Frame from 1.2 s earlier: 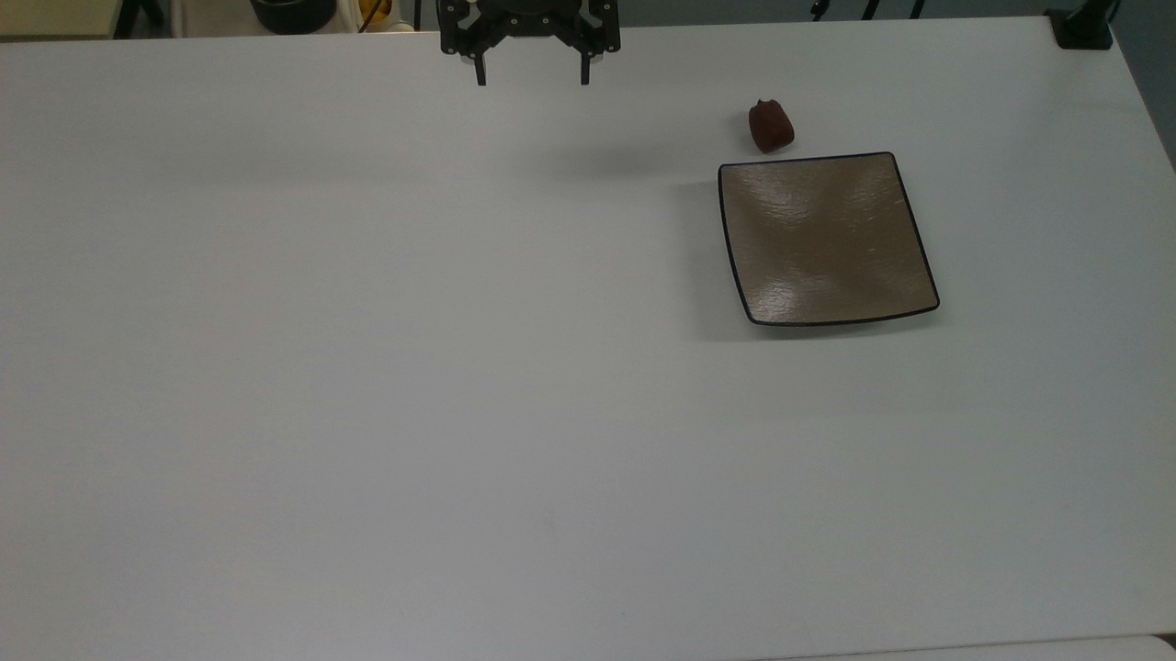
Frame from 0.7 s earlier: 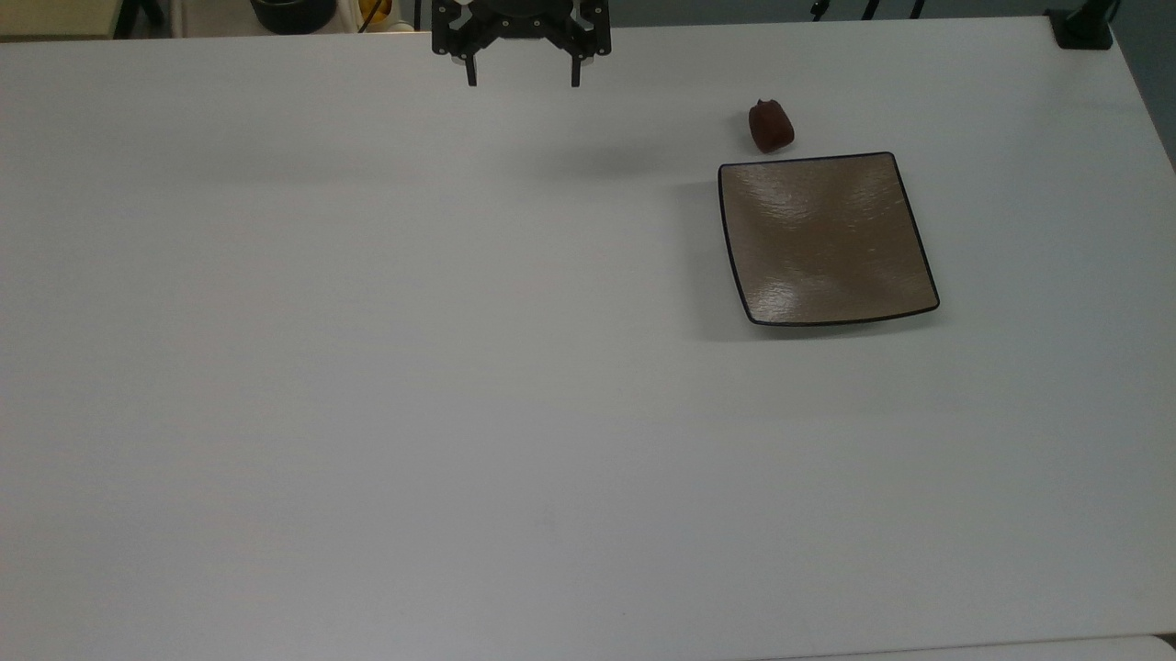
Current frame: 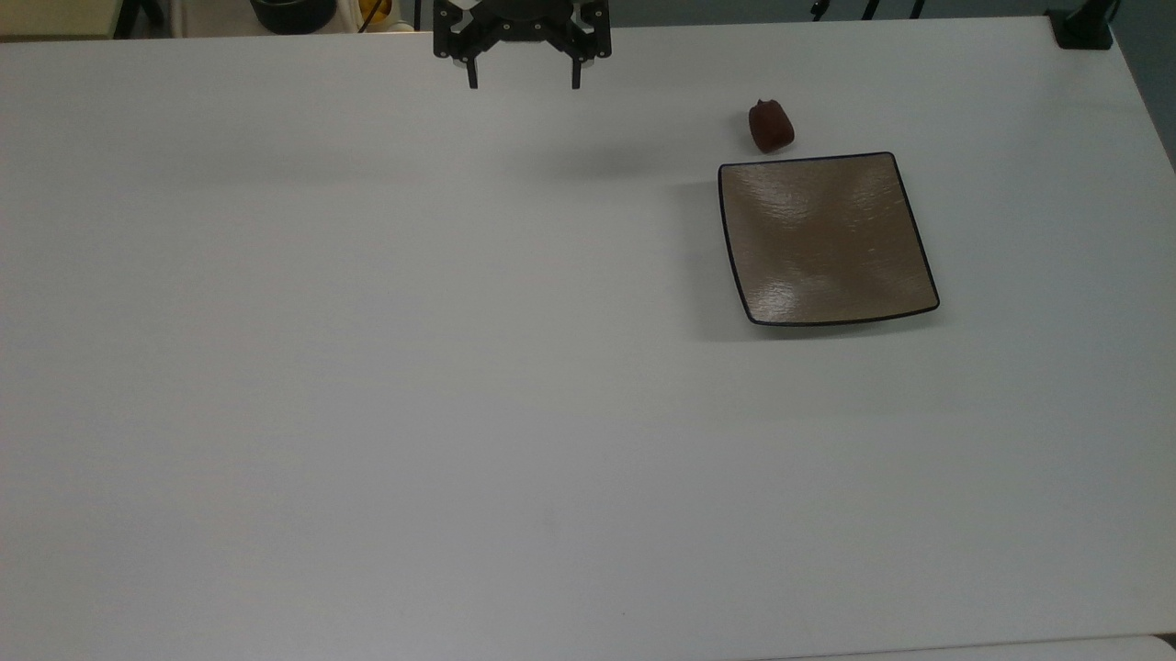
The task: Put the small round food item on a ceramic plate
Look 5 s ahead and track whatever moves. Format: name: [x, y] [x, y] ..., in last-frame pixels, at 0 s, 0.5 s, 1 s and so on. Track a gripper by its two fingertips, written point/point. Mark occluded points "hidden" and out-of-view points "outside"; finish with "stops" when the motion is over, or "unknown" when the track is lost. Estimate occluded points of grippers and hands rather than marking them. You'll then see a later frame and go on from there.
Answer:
small dark red food item: [770, 125] [770, 125] [770, 125] [770, 125] [770, 125] [775, 123] [797, 114] [837, 135] [814, 273] stops
gripper: [480, 84]/[572, 83] [568, 102]/[656, 89] [686, 85]/[763, 58] [757, 104]/[823, 74] [762, 134]/[822, 104] [767, 139]/[789, 128] [791, 125]/[801, 121] [832, 126]/[847, 121] [808, 179]/[879, 166] [769, 156]/[850, 148] [601, 122]/[686, 127]

